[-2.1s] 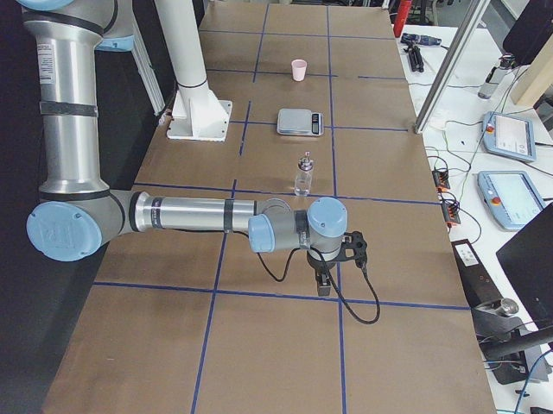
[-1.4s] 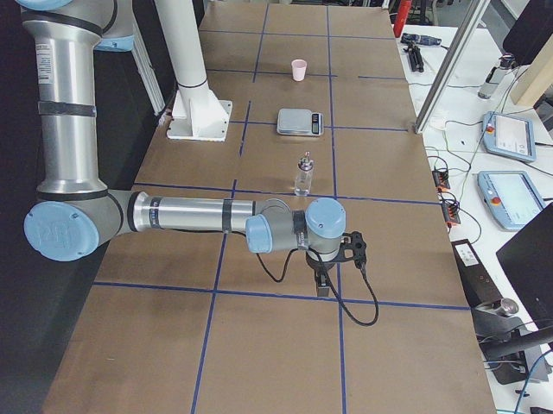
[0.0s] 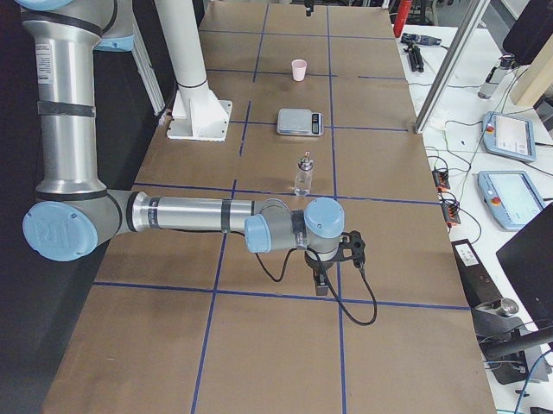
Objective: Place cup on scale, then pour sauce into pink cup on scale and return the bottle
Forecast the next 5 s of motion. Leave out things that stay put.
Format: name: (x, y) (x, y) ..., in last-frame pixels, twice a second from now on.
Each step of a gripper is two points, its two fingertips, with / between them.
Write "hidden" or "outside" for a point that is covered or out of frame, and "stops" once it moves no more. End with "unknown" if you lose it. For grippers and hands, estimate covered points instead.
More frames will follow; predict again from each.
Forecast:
pink cup: (299, 70) (299, 70) (299, 70) (299, 70) (299, 70) (299, 70) (299, 70) (298, 67) (297, 64) (296, 74) (296, 88)
robot's left gripper: (311, 14)/(308, 19) (305, 35)/(305, 42) (300, 47)/(301, 55) (300, 53)/(302, 61) (298, 56)/(299, 64) (297, 58)/(297, 67) (296, 62)/(296, 68) (295, 65)/(295, 66) (294, 59)/(294, 60) (300, 62)/(300, 62) (299, 81)/(299, 81)
robot's right gripper: (316, 259)/(319, 289) (316, 259)/(319, 289) (316, 260)/(319, 290) (316, 260)/(319, 289) (316, 260)/(319, 290) (316, 261)/(319, 290) (315, 261)/(319, 291) (316, 261)/(319, 291) (316, 261)/(320, 290) (319, 253)/(324, 282) (319, 243)/(323, 271)

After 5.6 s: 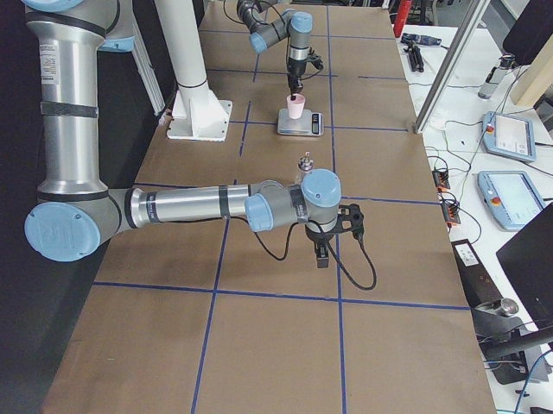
robot's left gripper: (293, 101)/(293, 101) (292, 105)/(292, 105) (291, 102)/(293, 107) (289, 86)/(295, 95) (295, 65)/(299, 74) (304, 46)/(304, 54) (311, 32)/(307, 41) (314, 20)/(308, 30) (315, 13)/(308, 22) (318, 5)/(309, 15) outside/(311, 7)
robot's right gripper: (318, 234)/(321, 262) (319, 231)/(322, 259) (320, 228)/(322, 256) (314, 201)/(315, 228) (289, 155)/(287, 179) (278, 134)/(274, 156) (272, 144)/(269, 165) (275, 156)/(274, 176) (275, 161)/(275, 180) (280, 167)/(281, 186) (284, 169)/(286, 187)

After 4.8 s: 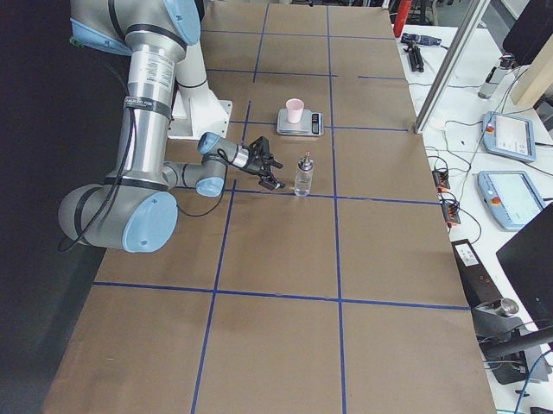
clear glass sauce bottle: (303, 176) (303, 176) (303, 176) (304, 175) (304, 174) (307, 164) (310, 148) (314, 133) (314, 126) (314, 121) (311, 120)
robot's left gripper: outside/(311, 8) outside/(312, 8) outside/(313, 8) outside/(313, 6) outside/(314, 5) outside/(314, 5) outside/(314, 5) outside/(315, 3) outside/(314, 2) outside outside
robot's right gripper: (282, 168)/(284, 186) (286, 172)/(288, 189) (294, 171)/(297, 187) (304, 175)/(306, 191) (307, 172)/(310, 187) (313, 165)/(315, 177) (319, 147)/(322, 158) (318, 133)/(323, 142) (318, 131)/(324, 134) (318, 130)/(324, 128) (314, 124)/(320, 117)

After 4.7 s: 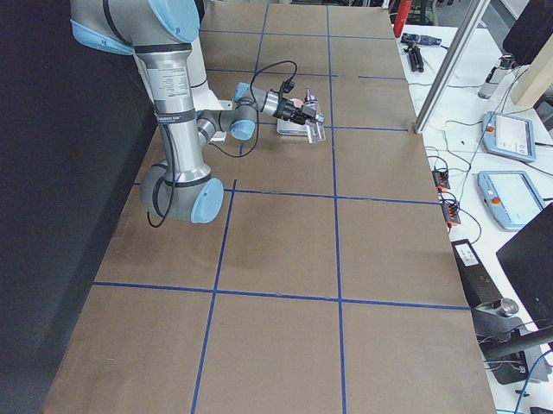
clear glass sauce bottle: (314, 119) (310, 121) (310, 119) (311, 119) (311, 118) (310, 118) (308, 117) (306, 117) stops
robot's right gripper: (317, 125)/(323, 121) (313, 125)/(318, 118) (315, 125)/(320, 113) (316, 124)/(319, 111) (316, 123)/(320, 110) (316, 123)/(319, 109) (315, 122)/(318, 109) (312, 122)/(315, 109) (311, 122)/(314, 111) (308, 119)/(313, 114) (308, 121)/(311, 123)

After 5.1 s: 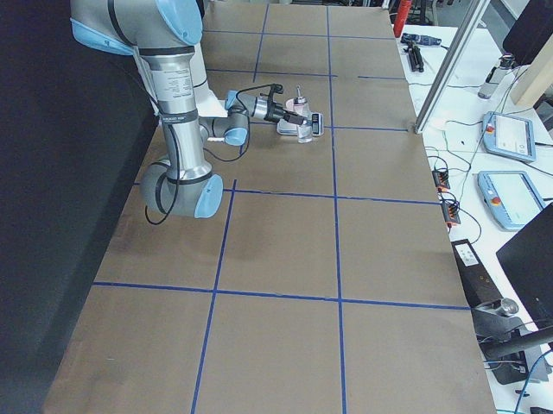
clear glass sauce bottle: (302, 117) (304, 134) (306, 150) (306, 169) (306, 179) stops
robot's right gripper: (308, 121)/(312, 124) (311, 133)/(313, 141) (313, 148)/(313, 160) (313, 167)/(312, 180) (312, 179)/(313, 191) stops

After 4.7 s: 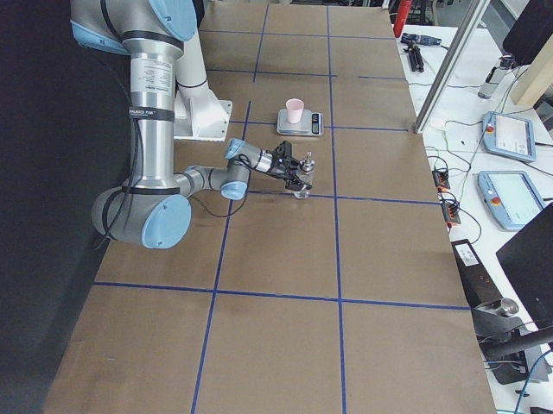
robot's right gripper: (310, 176)/(311, 188) (310, 175)/(311, 188) (308, 172)/(309, 190) (302, 172)/(304, 189) (291, 175)/(293, 193) (279, 174)/(281, 192) (276, 161)/(279, 178) (279, 150)/(282, 165) (289, 150)/(293, 166) (308, 175)/(317, 196) (311, 209)/(322, 233)

